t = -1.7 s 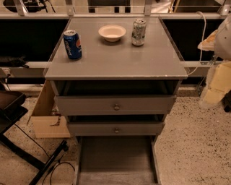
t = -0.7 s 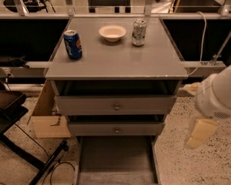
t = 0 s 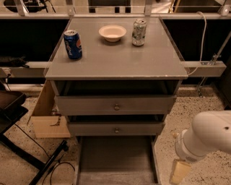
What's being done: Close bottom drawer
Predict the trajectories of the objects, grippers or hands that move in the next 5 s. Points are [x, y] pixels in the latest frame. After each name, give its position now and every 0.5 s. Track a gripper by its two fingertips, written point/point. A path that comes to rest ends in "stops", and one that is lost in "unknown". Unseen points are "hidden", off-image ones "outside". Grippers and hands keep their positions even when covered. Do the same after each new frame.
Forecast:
robot gripper with yellow fingers: [173, 135]/[174, 182] [168, 148]/[168, 184] [165, 153]/[165, 184] [163, 160]/[162, 184] [157, 180]/[157, 184] outside outside outside outside outside outside

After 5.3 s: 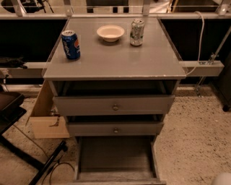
gray wooden drawer with knob: [117, 161] [117, 159] [117, 156] [117, 154] [117, 151] [117, 150] [117, 148] [117, 146] [116, 145] [116, 143] [117, 141]
robot gripper with yellow fingers: outside outside [132, 183]/[132, 184] [131, 180]/[130, 183] [131, 179]/[130, 181] [129, 176]/[128, 179] [127, 174]/[127, 176] [128, 172]/[127, 174] [127, 169]/[127, 171] [127, 167]/[126, 169] [116, 164]/[115, 167]

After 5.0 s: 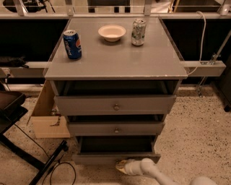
gray wooden drawer with knob: [117, 141] [116, 137] [117, 136] [117, 133] [117, 131] stops
robot gripper with yellow fingers: [116, 164]/[115, 167] [117, 160]/[117, 163] [118, 157]/[118, 159] [119, 153]/[118, 155] [119, 151]/[119, 154] [119, 151]/[119, 154] [119, 151]/[119, 154] [120, 149]/[117, 162] [121, 150]/[119, 160] [126, 152]/[124, 160] [139, 155]/[138, 162]

